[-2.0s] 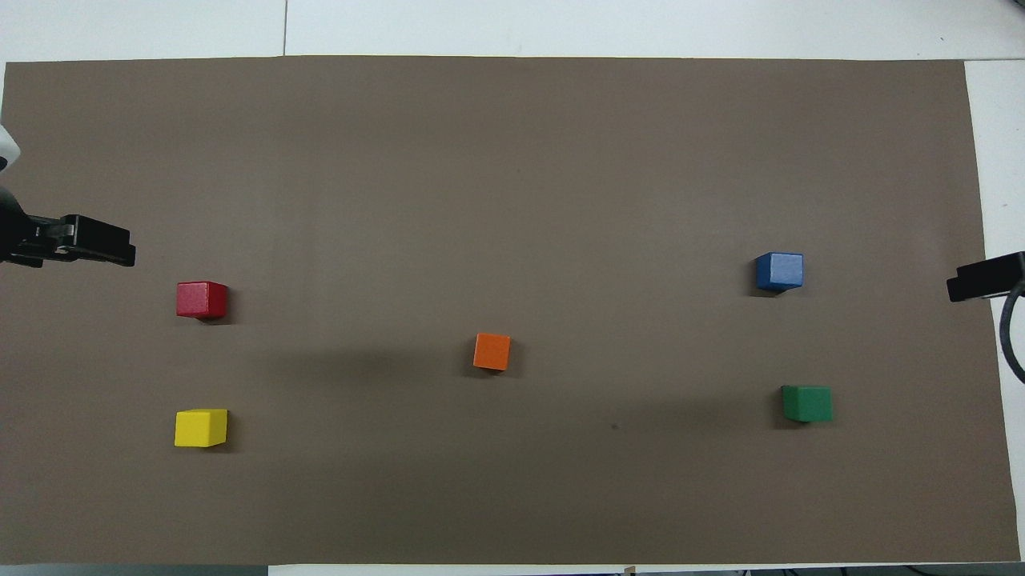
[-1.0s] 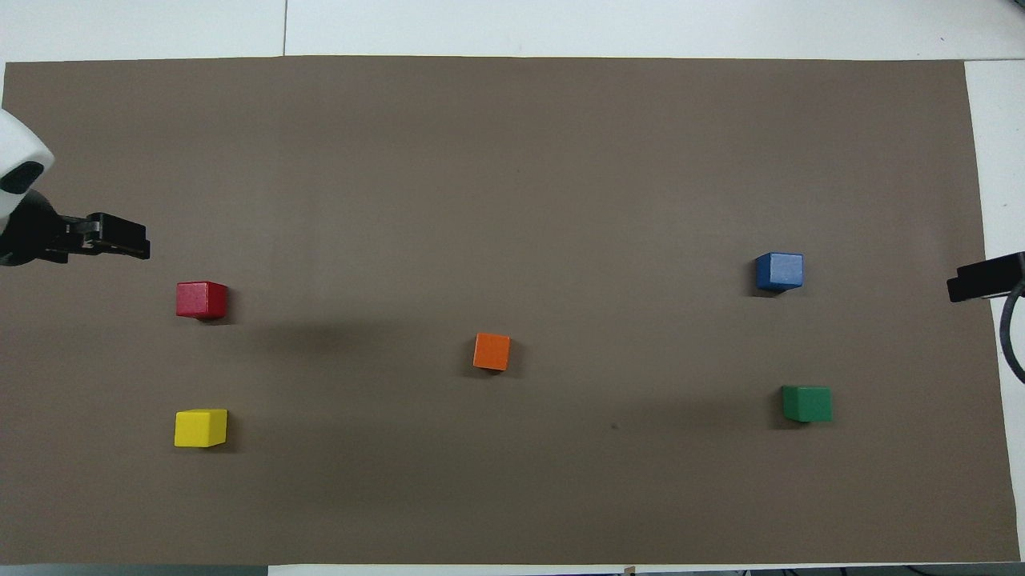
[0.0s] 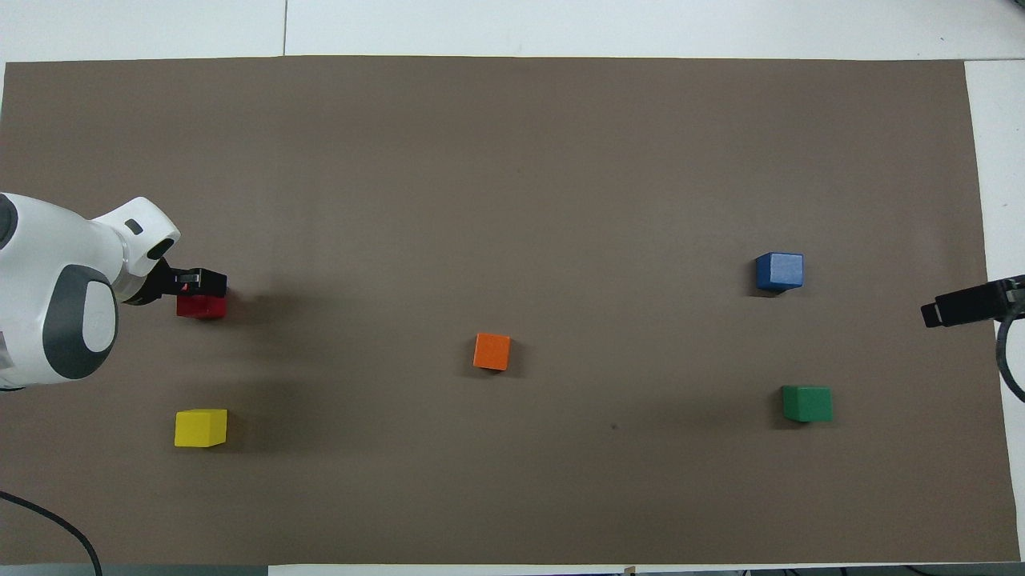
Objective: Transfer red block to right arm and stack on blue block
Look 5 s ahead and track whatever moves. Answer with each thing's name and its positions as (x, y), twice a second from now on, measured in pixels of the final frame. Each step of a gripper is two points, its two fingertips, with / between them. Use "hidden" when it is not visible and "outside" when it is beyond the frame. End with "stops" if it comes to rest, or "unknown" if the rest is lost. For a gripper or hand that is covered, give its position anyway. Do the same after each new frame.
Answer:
red block: (202, 299) (202, 299) (209, 300) (182, 271) (226, 284) (246, 274) (305, 269) (410, 312) (424, 331) (448, 334) (462, 340)
robot's left gripper: (215, 286)/(156, 287) (222, 294)/(165, 296) (225, 287)/(195, 300) (198, 243)/(172, 279) (254, 265)/(234, 314) (266, 255)/(252, 306) (320, 246)/(317, 297) (433, 280)/(437, 329) (430, 312)/(442, 365) (458, 306)/(477, 351) (470, 310)/(485, 357)
robot's right gripper: (1011, 303)/(931, 315) (919, 312)/(861, 318) (824, 325)/(789, 327) (741, 323)/(724, 323) (685, 363)/(682, 368) (590, 360)/(600, 358) (541, 339)/(565, 325) (492, 342)/(532, 318) (485, 321)/(523, 305) (465, 322)/(502, 309) (452, 325)/(485, 312)

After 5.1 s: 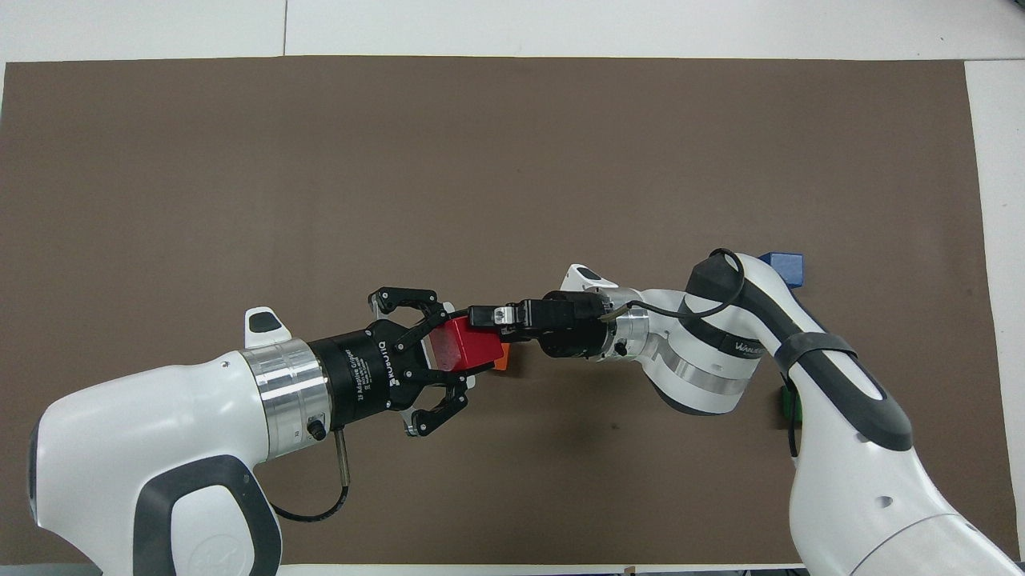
red block: (464, 341) (466, 339) (468, 337) (498, 324) (545, 315) (633, 332) (733, 348) (817, 326) (870, 305) (841, 284) (822, 266)
robot's left gripper: (472, 310)/(486, 357) (474, 305)/(488, 351) (473, 301)/(489, 353) (415, 283)/(432, 369) (252, 276)/(247, 360) (195, 284)/(155, 350) (156, 274)/(85, 316) (149, 253)/(67, 279) (165, 260)/(82, 284) (156, 272)/(71, 289) (151, 262)/(65, 266)
robot's right gripper: (443, 326)/(473, 315) (436, 322)/(455, 314) (436, 320)/(456, 312) (444, 312)/(464, 304) (518, 297)/(526, 290) (607, 315)/(601, 313) (724, 340)/(704, 348) (839, 314)/(806, 327) (874, 280)/(833, 288) (848, 263)/(806, 266) (851, 233)/(810, 238)

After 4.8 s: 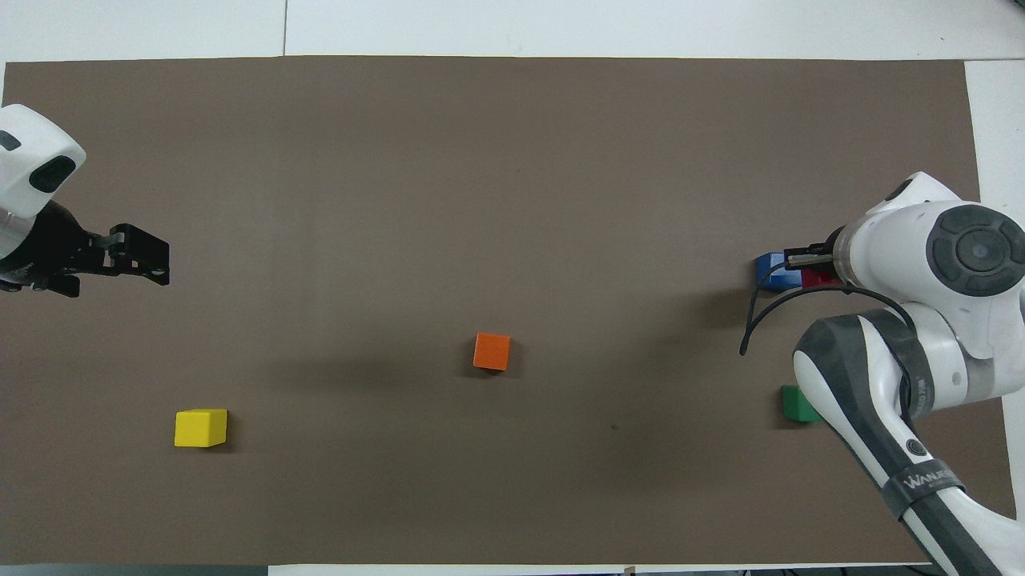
red block: (822, 270) (820, 259) (806, 258) (788, 258) stops
robot's left gripper: (153, 273)/(68, 279) (154, 244)/(70, 247) (160, 236)/(77, 239) (165, 235)/(82, 238) (169, 237)/(87, 239) (163, 236)/(79, 238) (152, 236)/(68, 240) stops
robot's right gripper: (849, 237)/(807, 241) (836, 235)/(797, 239) (819, 234)/(781, 238) (802, 238)/(765, 242) (806, 238)/(769, 241) (817, 246)/(758, 250) (830, 240)/(767, 242) (867, 236)/(795, 238) (980, 266)/(892, 270) outside/(959, 263) outside/(970, 248)

